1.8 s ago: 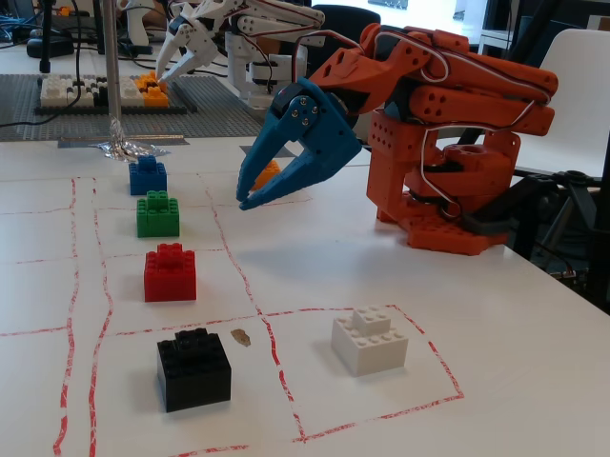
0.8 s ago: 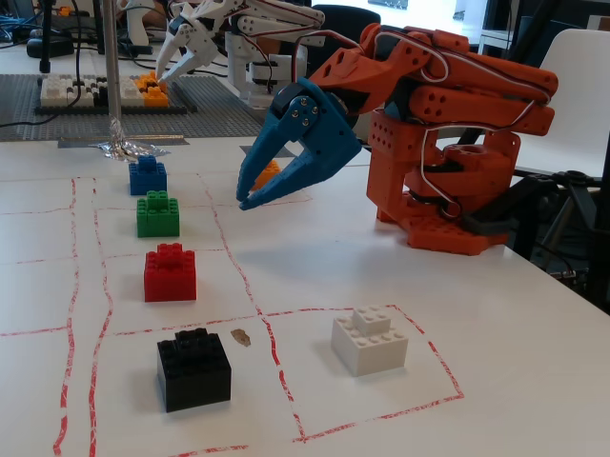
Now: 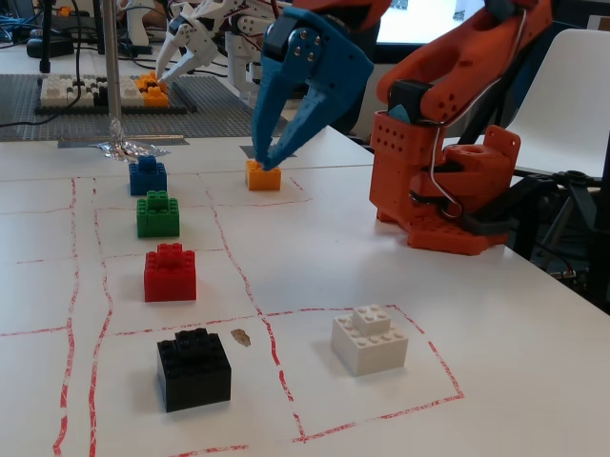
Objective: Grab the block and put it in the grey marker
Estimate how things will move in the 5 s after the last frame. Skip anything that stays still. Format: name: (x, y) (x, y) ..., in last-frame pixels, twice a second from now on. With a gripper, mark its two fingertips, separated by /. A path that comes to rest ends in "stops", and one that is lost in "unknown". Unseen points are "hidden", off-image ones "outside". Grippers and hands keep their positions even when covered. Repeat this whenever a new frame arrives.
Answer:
red block: (170, 273) (170, 273) (170, 273) (170, 273) (169, 273) (168, 274) (167, 274) (170, 241) (231, 148) (264, 101) (261, 101)
blue gripper: (261, 161)/(266, 169) (204, 168)/(213, 176) (153, 205)/(216, 215) (113, 239)/(220, 249) (121, 258)/(223, 262) (126, 266)/(211, 270) (131, 275)/(200, 278) (138, 249)/(198, 250) (197, 159)/(253, 147) (236, 109)/(283, 98) (238, 107)/(278, 103)

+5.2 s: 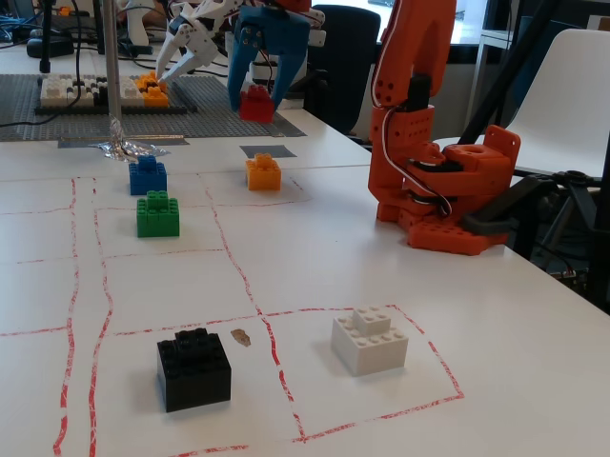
red block: (256, 105) (260, 124) (263, 139) (266, 141) stops
blue gripper: (235, 109)/(274, 109) (241, 128)/(276, 127) (243, 143)/(276, 140) (240, 144)/(282, 146) (231, 110)/(276, 118) (216, 80)/(252, 90) (197, 88)/(213, 98) (202, 124)/(205, 133) (229, 183)/(231, 192) (230, 194)/(232, 203) (240, 200)/(241, 208)

